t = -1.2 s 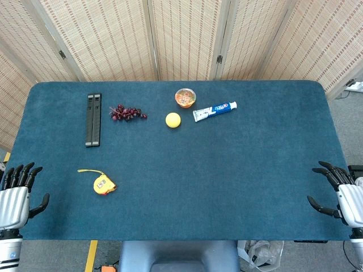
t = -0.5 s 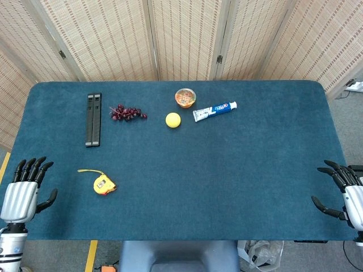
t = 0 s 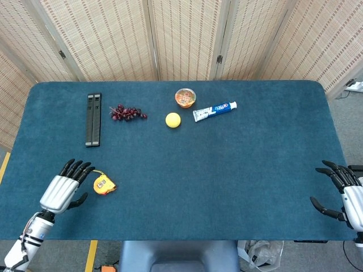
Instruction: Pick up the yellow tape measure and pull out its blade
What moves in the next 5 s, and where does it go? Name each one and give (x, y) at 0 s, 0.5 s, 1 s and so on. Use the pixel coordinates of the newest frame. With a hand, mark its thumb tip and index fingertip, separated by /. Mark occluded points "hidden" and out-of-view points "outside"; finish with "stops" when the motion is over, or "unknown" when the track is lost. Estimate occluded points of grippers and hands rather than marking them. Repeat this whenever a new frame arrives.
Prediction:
yellow tape measure: (104, 185) (104, 185) (107, 183) (109, 182) (109, 182) (110, 182) (112, 178) (121, 166) (138, 158) (149, 156) (153, 157)
left robot hand: (87, 193)/(95, 168) (98, 197)/(107, 170) (102, 193)/(111, 168) (104, 191)/(113, 166) (103, 191)/(111, 168) (104, 191)/(112, 171) (107, 187)/(114, 168) (117, 176)/(124, 156) (133, 168)/(141, 146) (144, 167)/(152, 144) (149, 168)/(157, 145)
right robot hand: (310, 197)/(315, 169) (311, 198)/(316, 169) (313, 199)/(319, 170) (313, 199)/(319, 170) (313, 199)/(319, 170) (314, 199)/(320, 170) (303, 195)/(307, 167) (266, 183)/(263, 155) (221, 168)/(214, 145) (185, 160)/(179, 145) (170, 159)/(166, 146)

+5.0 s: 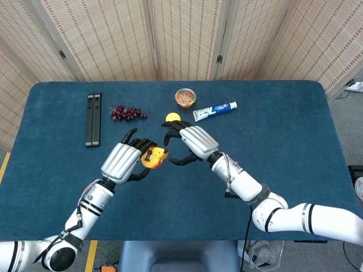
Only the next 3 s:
yellow tape measure: (154, 158) (154, 158) (150, 156) (147, 155) (139, 154) (126, 155) (121, 158)
left robot hand: (149, 168)/(157, 145) (150, 168)/(157, 146) (146, 167)/(153, 144) (144, 166)/(151, 143) (136, 164)/(142, 142) (123, 166)/(129, 144) (118, 168)/(124, 148)
right robot hand: (169, 159)/(166, 146) (166, 160)/(164, 148) (168, 160)/(166, 150) (168, 159)/(171, 154) (175, 155)/(177, 152) (198, 156)/(201, 154) (221, 158)/(223, 156)

